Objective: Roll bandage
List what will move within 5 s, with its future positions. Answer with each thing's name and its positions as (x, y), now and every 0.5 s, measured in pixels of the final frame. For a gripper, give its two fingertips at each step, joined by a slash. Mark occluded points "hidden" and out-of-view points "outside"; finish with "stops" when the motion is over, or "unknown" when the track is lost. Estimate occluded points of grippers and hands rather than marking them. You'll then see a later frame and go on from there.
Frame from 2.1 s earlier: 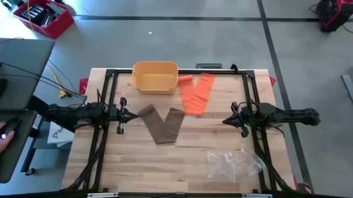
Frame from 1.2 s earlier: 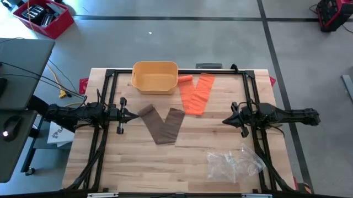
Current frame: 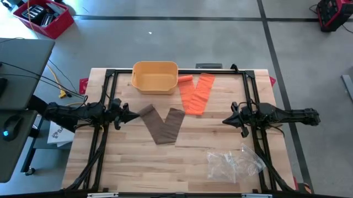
brown elastic bandage: (162, 125) (162, 125) (162, 125) (162, 125) (163, 125) (163, 125) (163, 125) (163, 124) (163, 123) (165, 116) (168, 110)
robot's left gripper: (140, 116)/(140, 116) (140, 115)/(140, 115) (138, 116)/(140, 116) (136, 114)/(141, 114) (139, 114)/(143, 114) (139, 114)/(144, 114) (139, 112)/(143, 112) (139, 111)/(142, 111) (141, 110)/(141, 110) (148, 106)/(148, 106) (152, 102)/(152, 102)

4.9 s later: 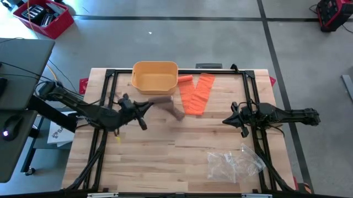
brown elastic bandage: (167, 107) (172, 124) (175, 145) (171, 136) (167, 128) (165, 124) (164, 122) (164, 124) (163, 130) (168, 147) (177, 131)
robot's left gripper: (152, 102)/(153, 102) (157, 117)/(157, 117) (156, 136)/(156, 137) (156, 117)/(157, 117) (151, 103)/(152, 103) (151, 96)/(151, 96) (150, 97)/(151, 97) (151, 102)/(151, 103) (149, 102)/(150, 102) (153, 120)/(153, 120) (160, 138)/(160, 138)
robot's right gripper: (222, 122)/(222, 122) (222, 122)/(222, 122) (224, 119)/(224, 119) (221, 122)/(221, 122) (215, 118)/(215, 118) (194, 140)/(194, 140) (175, 159)/(174, 153) (169, 155)/(169, 152) (174, 160)/(174, 160) (189, 180)/(189, 180) (199, 123)/(199, 123)

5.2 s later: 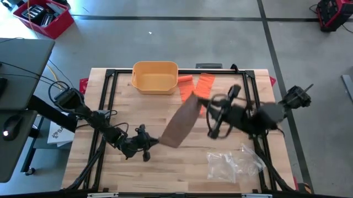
brown elastic bandage: (181, 122) (179, 129) (175, 147) (170, 151) (167, 146) (164, 142) (165, 142) (167, 145) (166, 146) (167, 146) (172, 150)
robot's left gripper: (160, 141)/(160, 142) (157, 164)/(157, 164) (149, 169)/(149, 169) (146, 153)/(146, 153) (147, 141)/(147, 141) (146, 139)/(146, 140) (147, 141)/(147, 141) (148, 145)/(148, 145) (158, 149)/(158, 149) (161, 145)/(161, 146) (163, 150)/(163, 151)
robot's right gripper: (199, 100)/(199, 100) (191, 85)/(191, 85) (196, 108)/(196, 108) (186, 136)/(187, 133) (187, 147)/(188, 141) (175, 142)/(176, 135) (169, 141)/(170, 136) (171, 137)/(171, 137) (173, 136)/(173, 136) (167, 149)/(167, 149) (169, 130)/(169, 130)

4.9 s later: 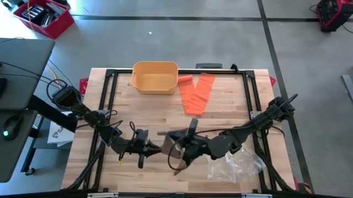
brown elastic bandage: (173, 148) (170, 154) (168, 153) (168, 148) (173, 150) (172, 149) (173, 150) (169, 149) (166, 148) (163, 147) (163, 146)
robot's left gripper: (163, 150)/(163, 150) (161, 157)/(161, 158) (164, 155)/(164, 155) (160, 159)/(160, 159) (159, 157)/(159, 157) (162, 155)/(161, 156) (160, 158)/(160, 158) (157, 151)/(157, 151) (150, 145)/(150, 145) stops
robot's right gripper: (168, 133)/(168, 133) (174, 164)/(174, 164) (163, 142)/(163, 142) (173, 128)/(173, 128) (184, 136)/(184, 136) (179, 135)/(179, 135) (182, 133)/(182, 133) (184, 143)/(184, 143) (180, 148)/(181, 141) (170, 157)/(170, 149) (170, 156)/(170, 148)

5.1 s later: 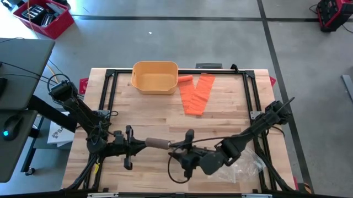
brown elastic bandage: (163, 146) (164, 146) (164, 145) (165, 145) (164, 145) (163, 145) (165, 144) (167, 146) (168, 153) stops
robot's left gripper: (149, 144)/(149, 144) (149, 144)/(149, 145) (149, 143)/(149, 144) (149, 143)/(149, 145) (149, 143)/(149, 144) (149, 143)/(149, 145) (147, 144)/(146, 148) (141, 151)/(140, 157) (148, 161)/(148, 167) (152, 150)/(153, 163) (157, 142)/(159, 152)
robot's right gripper: (169, 154)/(169, 147) (169, 151)/(169, 144) (170, 152)/(171, 145) (170, 150)/(170, 143) (170, 154)/(170, 147) (167, 147)/(167, 144) (168, 146)/(168, 146) (175, 150)/(175, 150) (176, 158)/(176, 158) (175, 156)/(175, 156) (174, 154)/(174, 154)

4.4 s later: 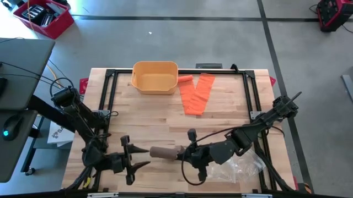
brown elastic bandage: (167, 153) (167, 151) (167, 150) (166, 149) (168, 149) (165, 148) (165, 148) (161, 138) (158, 131) (157, 128) (161, 133)
robot's left gripper: (150, 152)/(151, 162) (157, 142)/(159, 154) (157, 148)/(158, 149) (155, 149)/(155, 151) (158, 143)/(159, 152) (155, 147)/(155, 148) (153, 146)/(154, 149) (148, 127)/(149, 127) (145, 114)/(145, 115) (145, 115)/(145, 116) (147, 116)/(147, 116)
robot's right gripper: (175, 157)/(175, 157) (174, 154)/(174, 154) (174, 155)/(174, 155) (174, 154)/(174, 154) (174, 155)/(174, 155) (175, 154)/(175, 154) (175, 150)/(175, 150) (177, 154)/(176, 152) (171, 157)/(170, 152) (169, 151)/(168, 149) (178, 162)/(178, 162)

